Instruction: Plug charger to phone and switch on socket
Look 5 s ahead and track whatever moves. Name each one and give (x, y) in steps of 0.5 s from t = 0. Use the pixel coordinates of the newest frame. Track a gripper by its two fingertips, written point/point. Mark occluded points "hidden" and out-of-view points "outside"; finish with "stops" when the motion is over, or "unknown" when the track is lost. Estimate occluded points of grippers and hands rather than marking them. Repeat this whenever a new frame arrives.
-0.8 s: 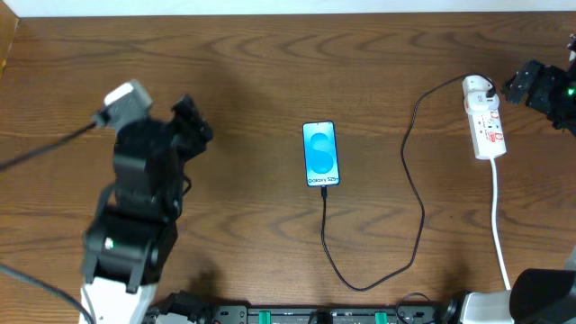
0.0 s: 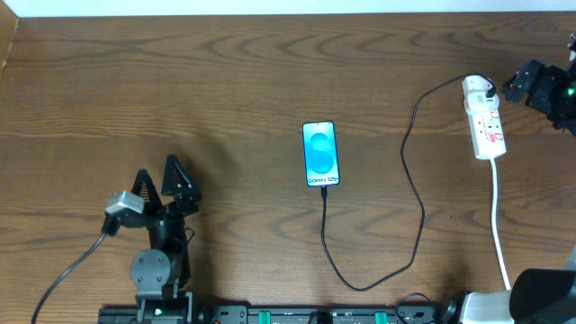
robot's left gripper: (144, 171)/(172, 158) (150, 186)/(179, 172) (157, 189)/(189, 178) stops
robot's right gripper: (504, 85)/(548, 108) (504, 85)/(548, 108) (504, 85)/(548, 108) (504, 85)/(548, 108) (504, 85)/(548, 108) (504, 84)/(549, 106) (485, 79)/(529, 95) (444, 118)/(488, 123) (431, 172)/(474, 174) (435, 177)/(480, 179) (438, 179)/(485, 180)

